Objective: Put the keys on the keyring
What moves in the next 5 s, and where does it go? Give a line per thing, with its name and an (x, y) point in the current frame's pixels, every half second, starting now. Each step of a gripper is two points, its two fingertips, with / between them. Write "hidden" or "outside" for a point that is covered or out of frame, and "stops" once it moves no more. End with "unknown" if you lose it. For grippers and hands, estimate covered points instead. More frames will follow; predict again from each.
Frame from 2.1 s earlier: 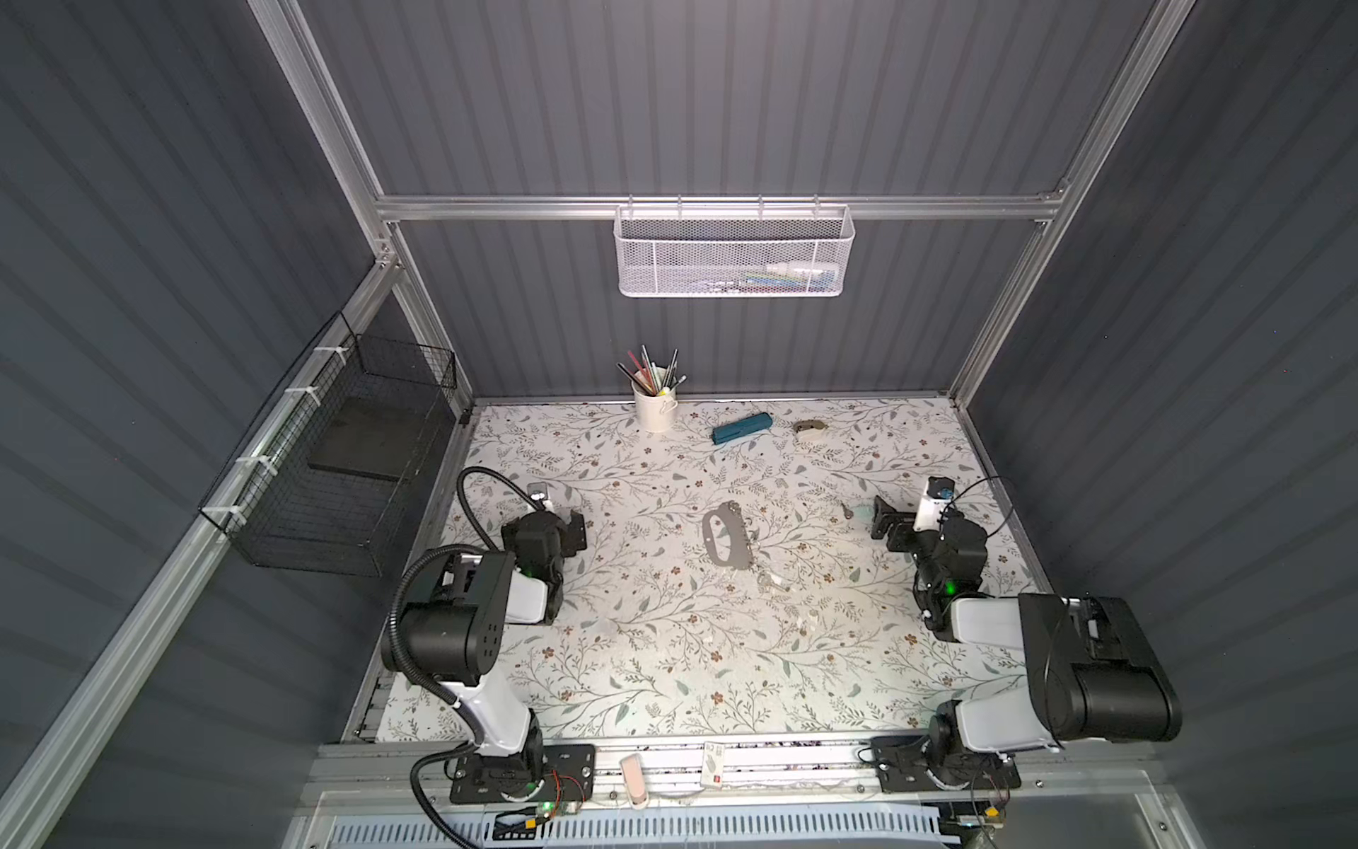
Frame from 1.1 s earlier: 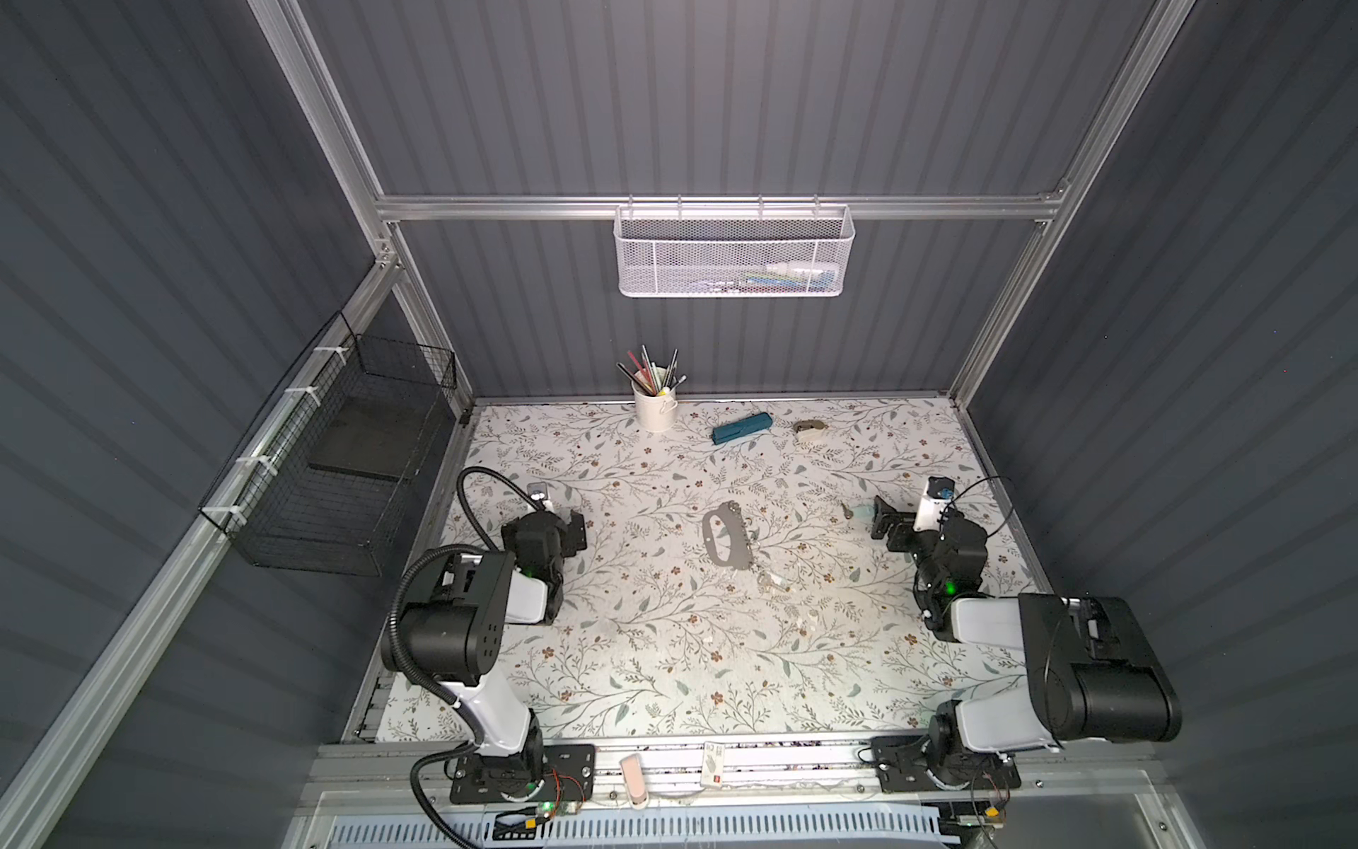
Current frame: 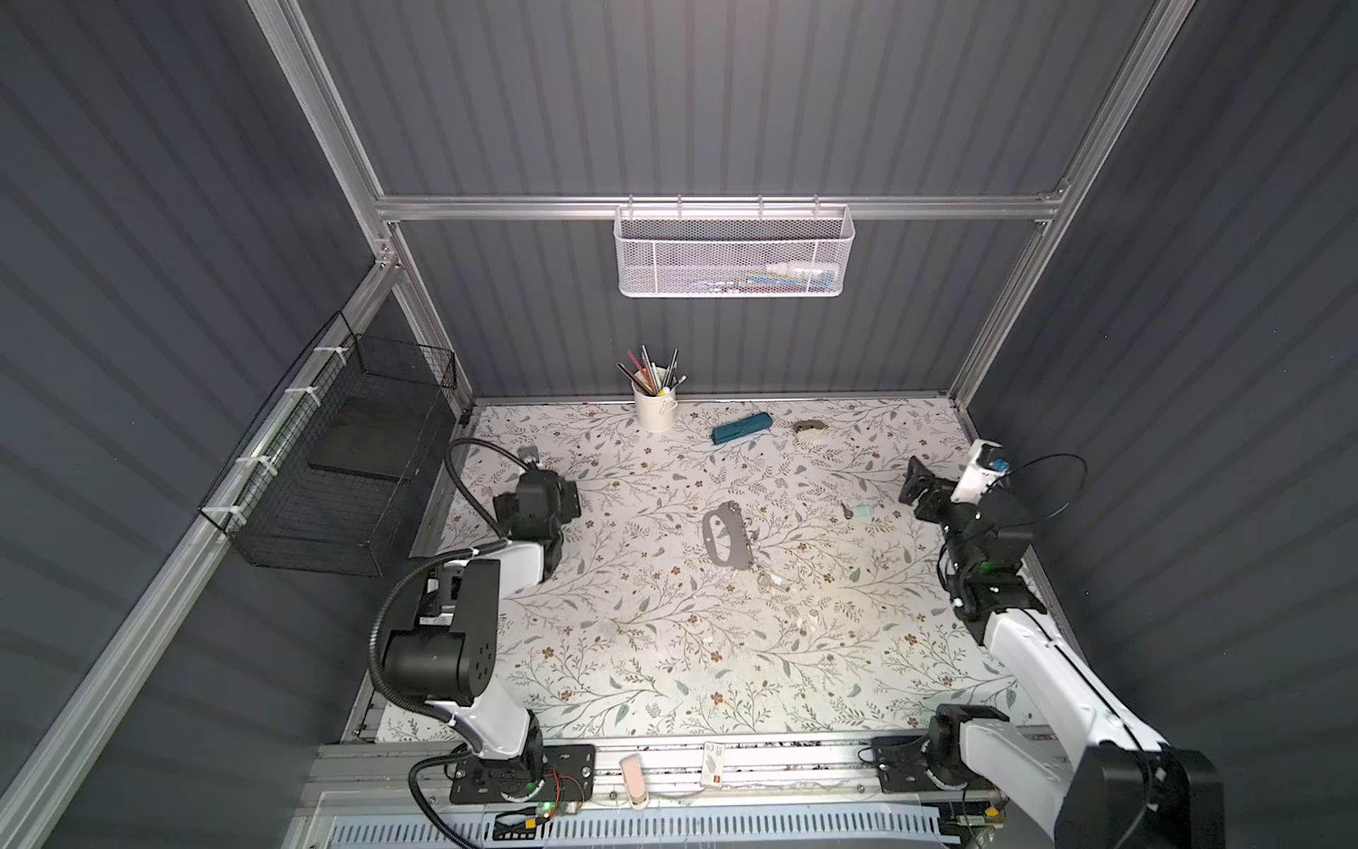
robot's left gripper: (509, 497)/(559, 487) (526, 474)/(574, 452) (646, 515)/(683, 512) (730, 540)/(748, 544) (752, 543)/(766, 547) (745, 534)/(759, 538) (753, 531)/(766, 535) (757, 532)/(769, 537) (727, 517)/(741, 520) (698, 527)/(713, 528) (688, 520)/(704, 522)
robot's right gripper: (916, 460)/(971, 472) (903, 469)/(950, 490) (847, 502)/(895, 517) (824, 518)/(870, 530) (824, 517)/(871, 529) (821, 519)/(866, 530) (815, 524)/(860, 535) (814, 527)/(860, 538) (782, 537)/(806, 539) (749, 533)/(760, 530) (750, 539)/(759, 536)

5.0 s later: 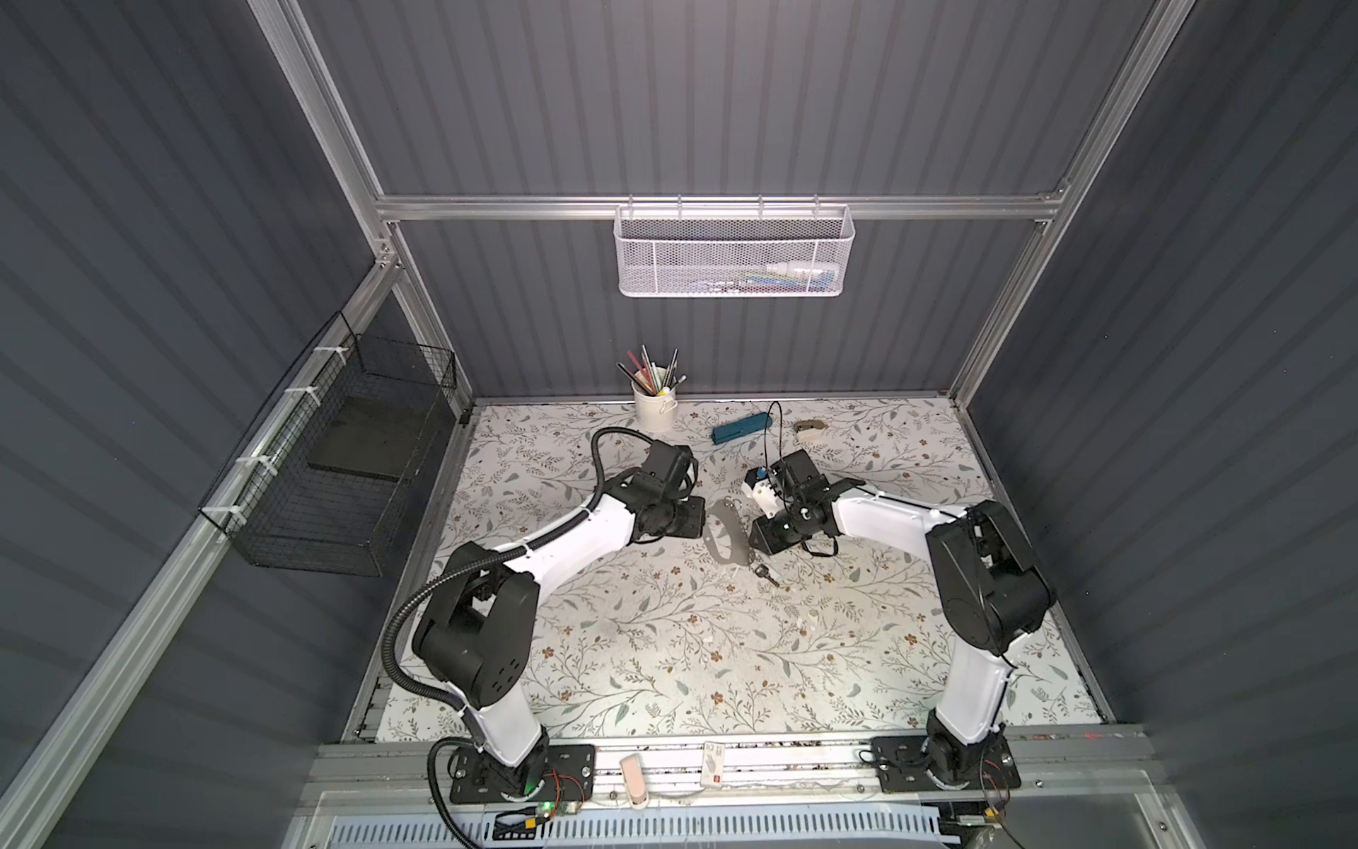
grey metal keyring plate: (728, 533) (728, 533) (734, 527) (759, 496) (764, 473) (767, 496) (771, 531) (779, 546) (790, 561) (797, 571) (797, 578)
key with pale tag: (770, 577) (770, 577) (766, 568) (752, 521) (740, 486) (749, 503) (753, 522) (765, 517) (770, 528) (770, 535) hidden
robot's left gripper: (688, 520)/(704, 522) (685, 523)/(700, 524) (683, 522)/(699, 523) (685, 508)/(701, 509) (697, 437)/(716, 438) (695, 463)/(713, 464) (687, 502)/(705, 502) (678, 514)/(696, 513) (681, 522)/(701, 520) (736, 527)/(755, 528) (775, 549)/(791, 553)
robot's right gripper: (750, 539)/(759, 536) (746, 541)/(754, 537) (752, 538)/(752, 538) (759, 498)/(759, 498) (768, 458)/(768, 458) (772, 491)/(772, 491) (773, 522)/(773, 522) (780, 515)/(780, 515) (794, 516)/(803, 533) (815, 522)/(832, 537) (815, 554)/(829, 566)

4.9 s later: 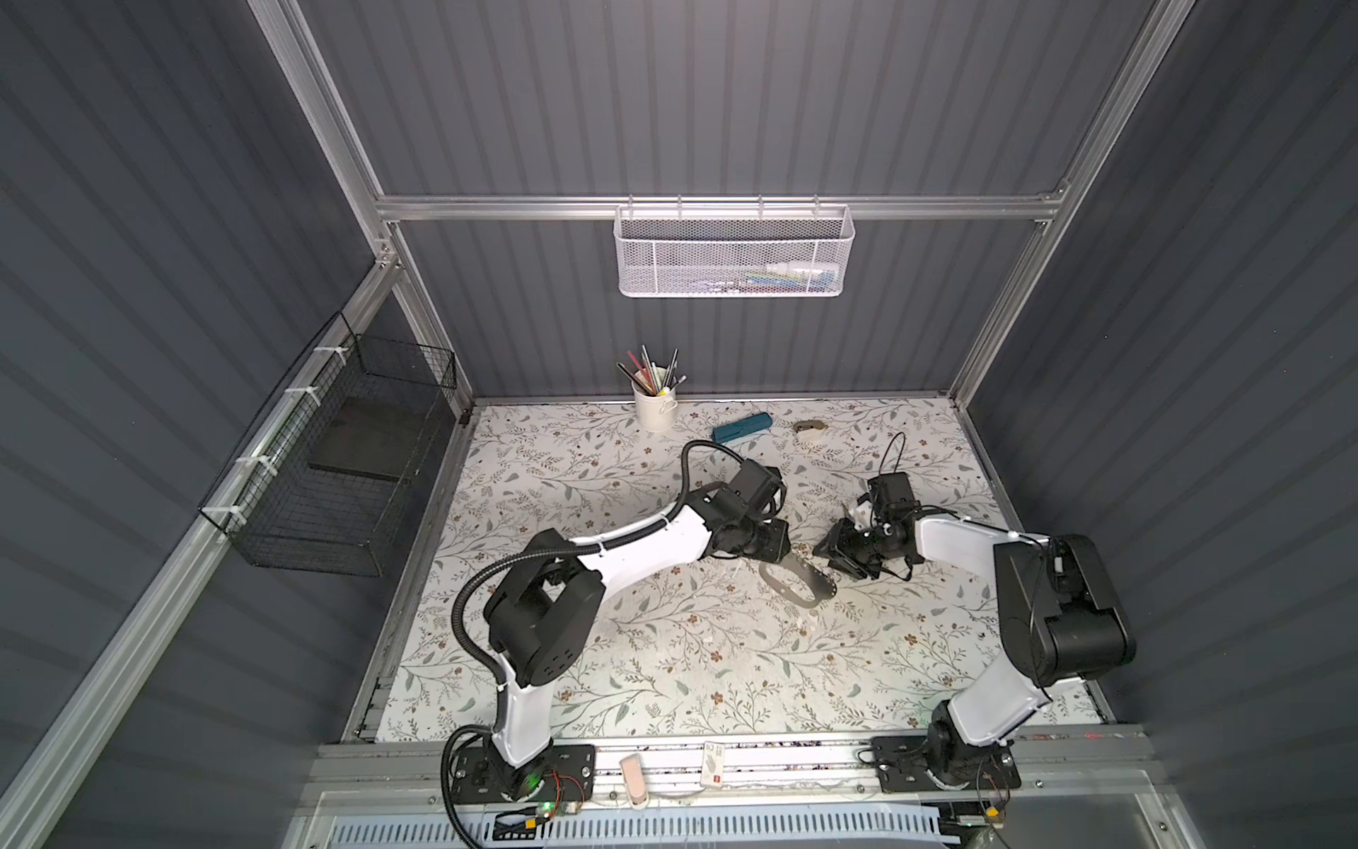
grey metal keyring plate: (798, 577) (795, 579) (794, 579) (794, 579) (794, 579) (794, 576) (803, 517) (798, 490) (793, 463) (786, 448) (781, 448)
robot's left gripper: (772, 545)/(788, 548) (779, 548)/(794, 554) (782, 549)/(796, 558) (782, 547)/(792, 553) (786, 548)/(793, 552) (788, 546)/(788, 547) (805, 489)/(805, 489) (780, 422)/(780, 423) (786, 410)/(786, 411) stops
robot's right gripper: (815, 550)/(829, 561) (820, 554)/(836, 567) (826, 552)/(842, 565) (827, 555)/(844, 568) (827, 555)/(844, 568) (828, 551)/(845, 564) (848, 465)/(867, 475) (849, 410)/(859, 411) (815, 400)/(818, 399) (799, 406)/(801, 405) (794, 409)/(795, 409)

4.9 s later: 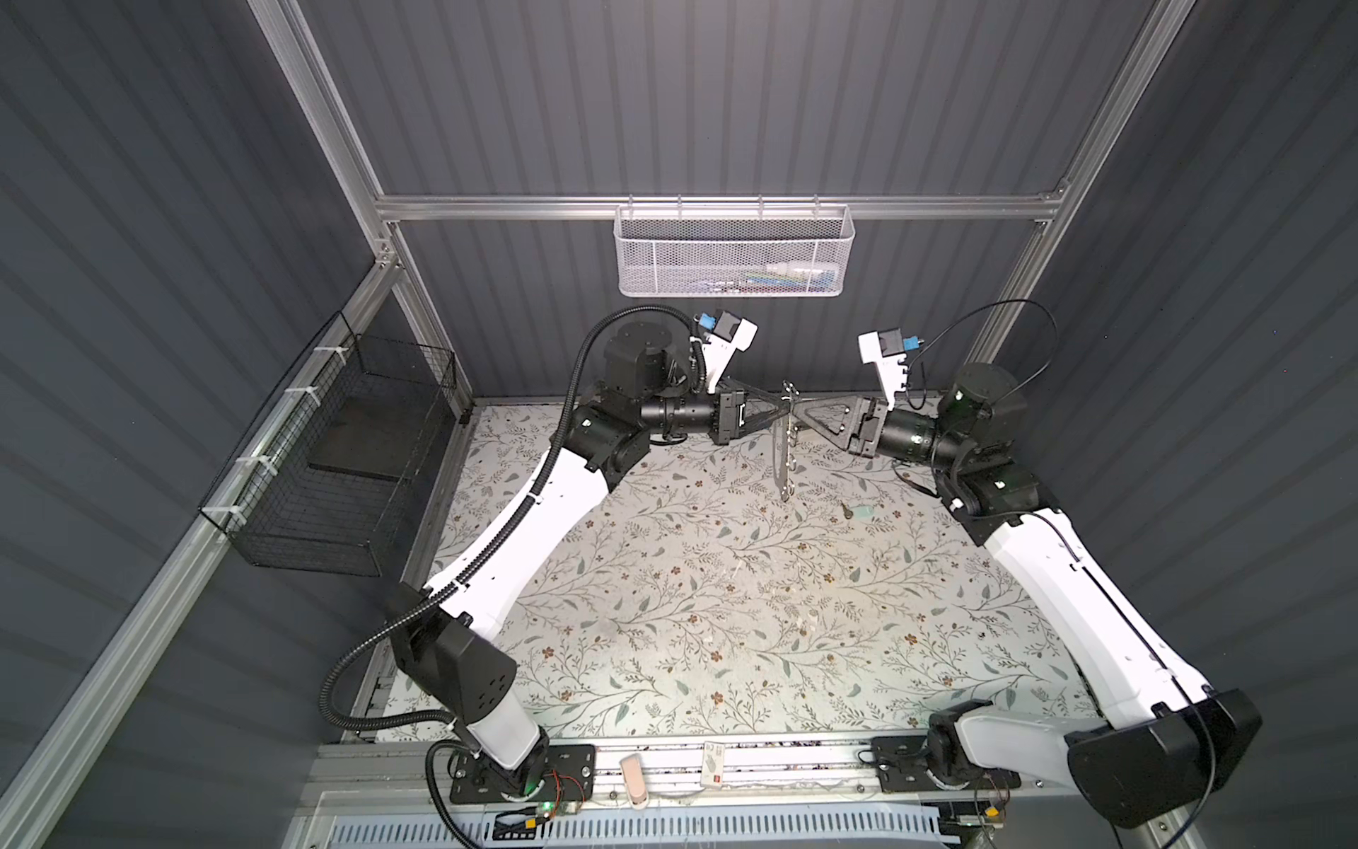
grey metal keyring plate: (781, 448) (781, 448) (789, 448) (785, 454) (785, 452) (783, 441) (781, 434) (777, 431) (767, 433) stops
robot's right gripper: (795, 409)/(796, 409) (792, 406)/(793, 406) (792, 406)/(792, 406) (792, 407)/(792, 407) (791, 406)/(792, 406) (789, 425)/(792, 424) (766, 435)/(770, 434) (802, 436)/(815, 432) (773, 428)/(793, 422) (757, 428)/(782, 422) (758, 427)/(783, 423)

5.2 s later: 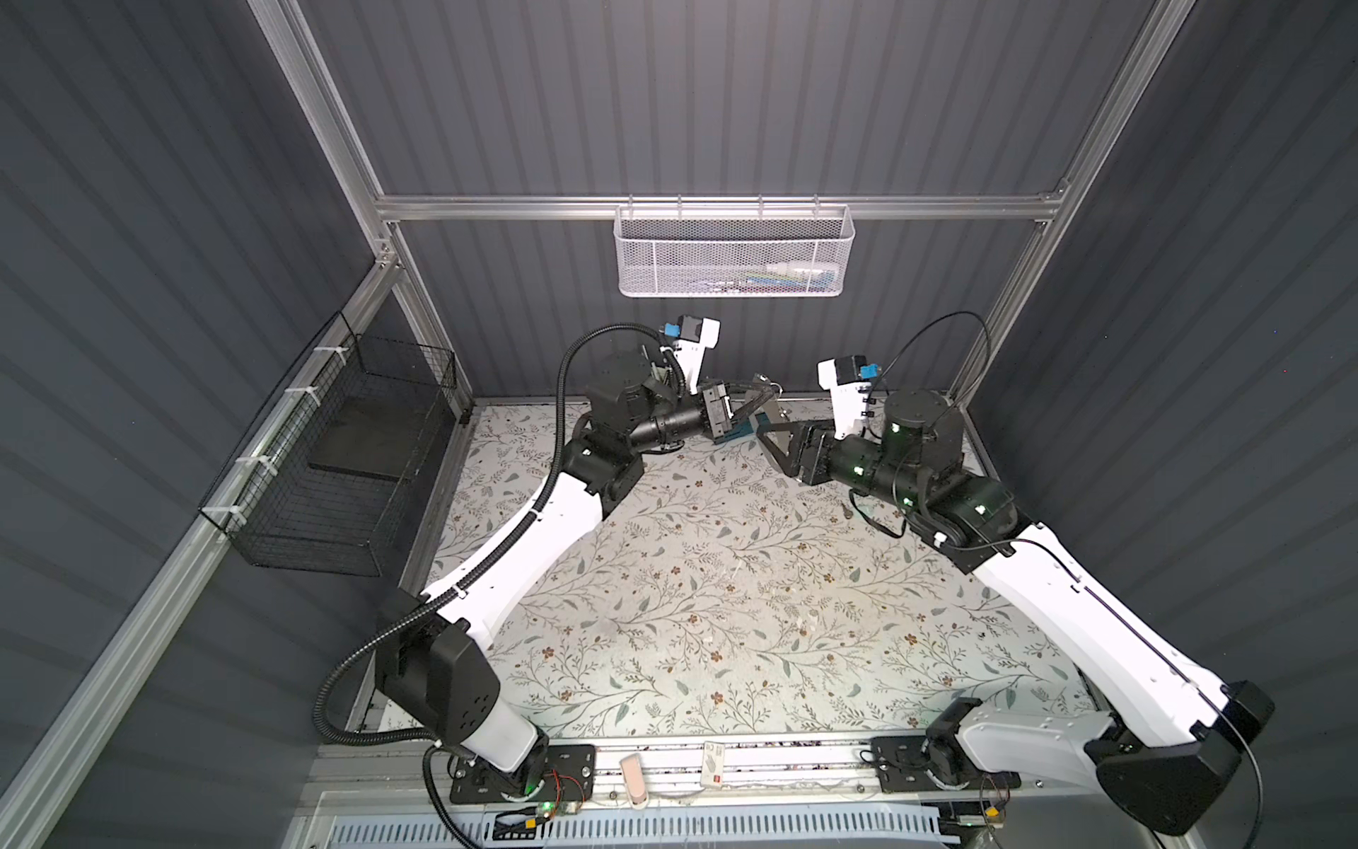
robot's right gripper: (759, 428)/(783, 425) (769, 432)/(771, 431) (757, 433)/(761, 433) (756, 431)/(759, 431) (749, 431)/(758, 430) (793, 404)/(808, 402) (792, 376)/(797, 374) (781, 376)/(783, 375) stops

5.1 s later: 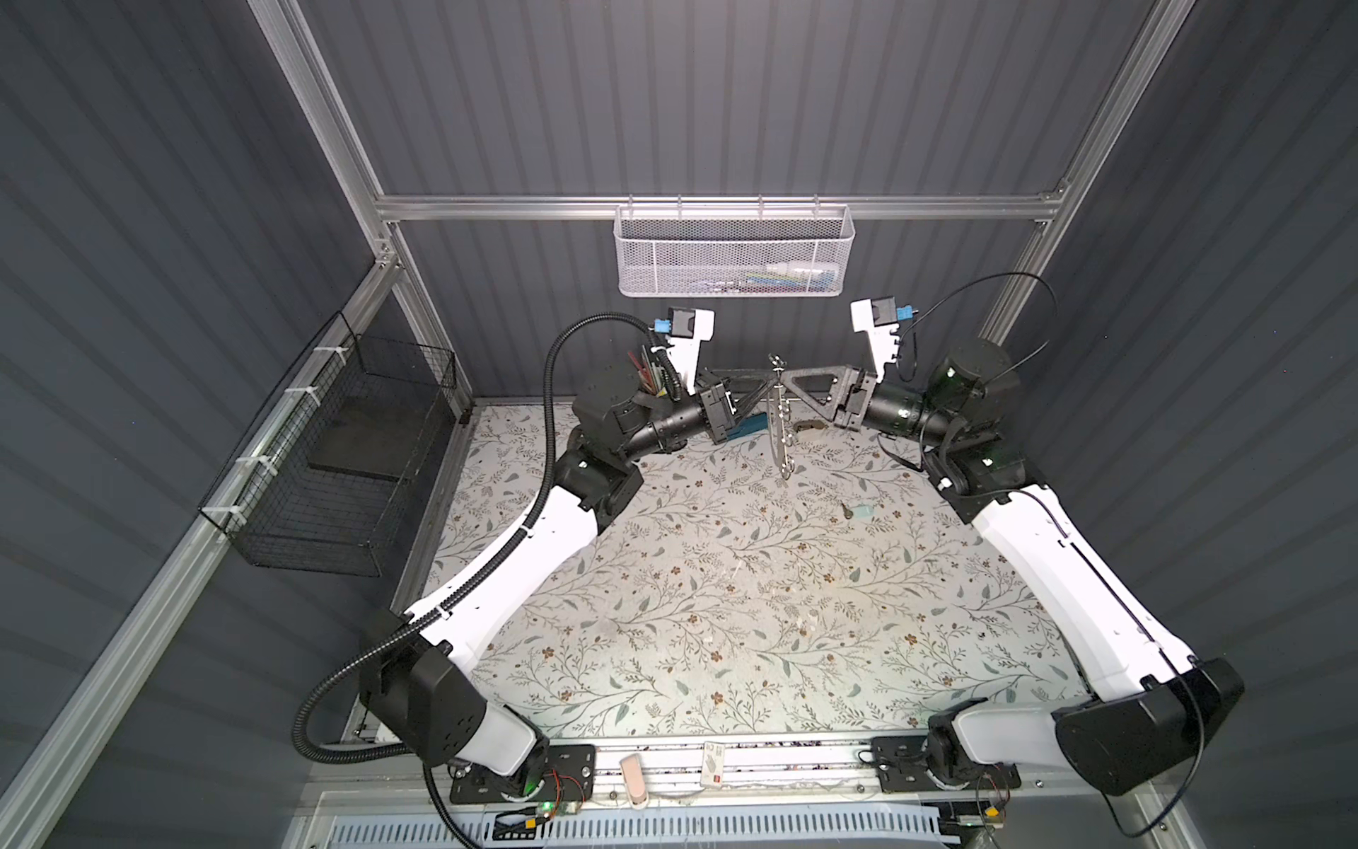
grey metal keyring plate: (779, 424) (775, 430) (776, 455) (773, 474) (764, 477) (763, 479) (773, 461) (785, 438) (790, 426) (790, 419) (785, 414)
key with pale tag: (774, 367) (781, 376) (783, 404) (766, 422) (764, 422) (766, 424) (772, 407) (780, 385) (780, 374) (776, 368) (774, 361)
robot's left gripper: (777, 377)/(777, 377) (770, 380)/(776, 382) (754, 388)/(760, 393) (761, 427)/(765, 431) (763, 431)/(767, 434) (767, 436)/(768, 437) (766, 429)/(766, 430) (771, 386)/(772, 387) (782, 380)/(782, 380) stops
robot's right gripper: (782, 378)/(782, 378) (783, 383)/(783, 383) (790, 418)/(790, 418) (779, 434)/(779, 434) (775, 435)/(775, 435) (773, 435)/(773, 435) (777, 426)/(783, 420) (809, 406)/(814, 404) (806, 381)/(812, 380) (805, 378)/(809, 378) (797, 373)/(799, 373)

